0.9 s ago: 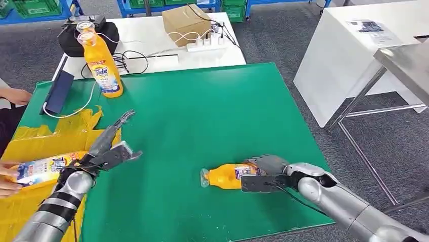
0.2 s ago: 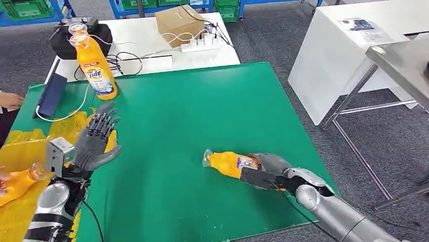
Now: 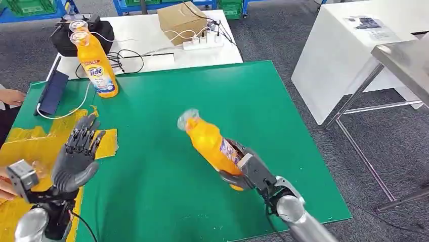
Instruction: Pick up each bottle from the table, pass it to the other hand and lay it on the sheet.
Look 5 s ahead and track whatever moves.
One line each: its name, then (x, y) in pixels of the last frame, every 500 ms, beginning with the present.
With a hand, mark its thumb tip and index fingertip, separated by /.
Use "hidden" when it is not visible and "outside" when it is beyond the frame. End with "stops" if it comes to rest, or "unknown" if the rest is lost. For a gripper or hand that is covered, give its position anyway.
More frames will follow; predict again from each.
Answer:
orange detergent bottle: (215, 150) (224, 124) (169, 157) (158, 160) (137, 166) (124, 169) (123, 169) (124, 169) (118, 169) (80, 176) (72, 176)
orange detergent bottle: (8, 184) hidden (5, 134) (82, 83) (93, 80) (100, 78) stops
left robot hand: (98, 164)/(105, 132) (97, 187)/(112, 144) (109, 186)/(128, 141) (111, 182)/(127, 142) (122, 179)/(135, 137) (130, 178)/(142, 134) (133, 179)/(142, 141) (134, 180)/(139, 149) (134, 180)/(135, 149) (104, 184)/(107, 153) (90, 181)/(88, 145)
right robot hand: (220, 173)/(226, 140) (218, 152)/(241, 120) (177, 182)/(181, 144) (166, 185)/(168, 148) (145, 194)/(150, 154) (132, 199)/(139, 157) (131, 198)/(139, 157) (130, 197)/(138, 154) (139, 190)/(142, 142) (183, 173)/(181, 129) (204, 167)/(197, 125)
human hand on the left: (8, 168)/(16, 179) outside outside (65, 66)/(78, 74) (81, 66)/(92, 73) (58, 77)/(66, 83) (9, 94)/(15, 100) outside outside outside outside

